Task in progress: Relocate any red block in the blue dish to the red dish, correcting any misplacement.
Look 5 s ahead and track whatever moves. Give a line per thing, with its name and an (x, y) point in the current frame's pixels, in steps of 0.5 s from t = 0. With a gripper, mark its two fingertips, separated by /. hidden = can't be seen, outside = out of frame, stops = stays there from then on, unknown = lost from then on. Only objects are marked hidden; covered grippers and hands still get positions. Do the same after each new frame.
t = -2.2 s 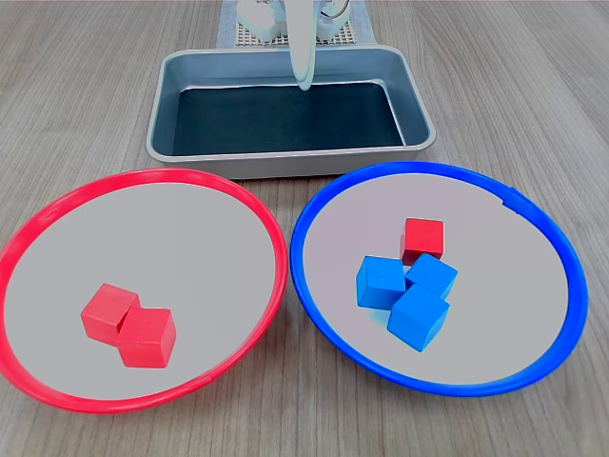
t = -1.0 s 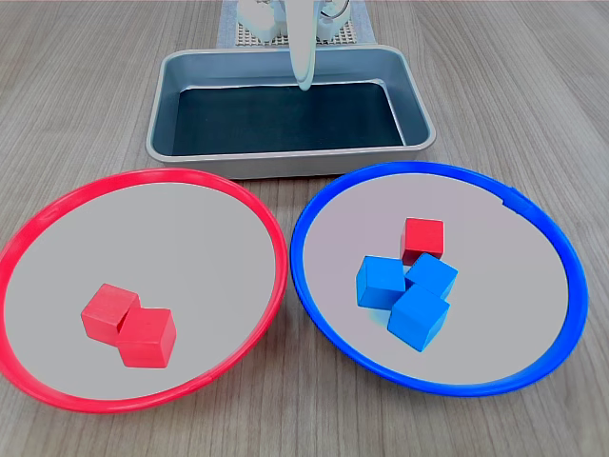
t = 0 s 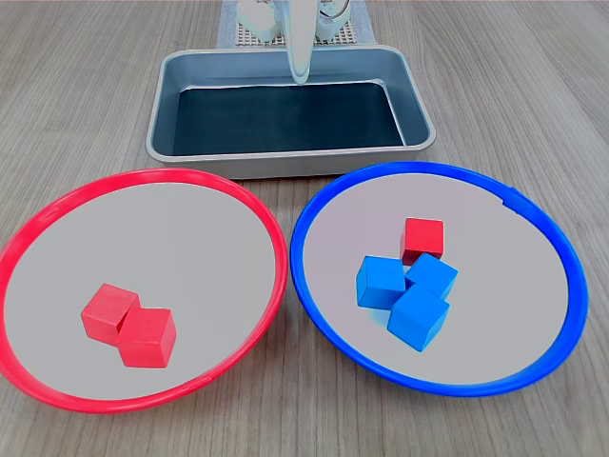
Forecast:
red cube: (422, 242) (422, 242) (422, 242) (422, 242) (422, 242) (422, 242) (420, 242) (396, 233) (299, 192) (202, 150) (147, 151)
white robot gripper: (301, 83)/(300, 74) (300, 60)/(306, 51) (314, 89)/(341, 85) (350, 183)/(412, 185) (375, 234)/(453, 235) (386, 248)/(457, 247) (390, 249)/(453, 247) (371, 245)/(421, 243) (274, 197)/(325, 206) (178, 149)/(229, 170) (125, 146)/(174, 174)

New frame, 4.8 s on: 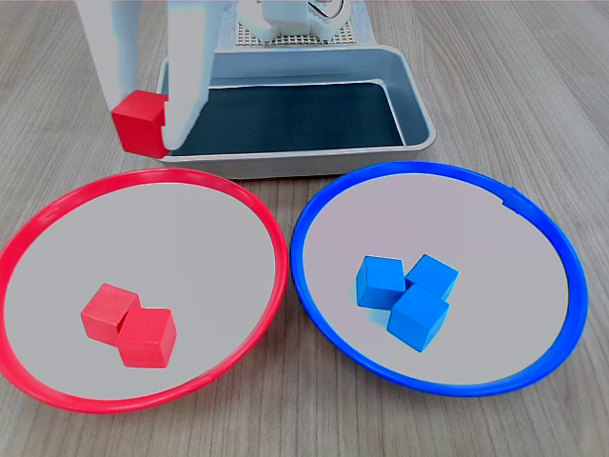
red cube: (144, 125) (152, 191) (160, 256) (166, 276) stops
white robot gripper: (120, 120)/(171, 148) (132, 184)/(177, 213) (144, 248)/(183, 278) (147, 261)/(193, 289) (144, 184)/(187, 195) (239, 86)/(263, 82) (295, 60)/(303, 49) (303, 73)/(302, 62) (301, 82)/(298, 73) (300, 89)/(295, 81) (300, 89)/(295, 81)

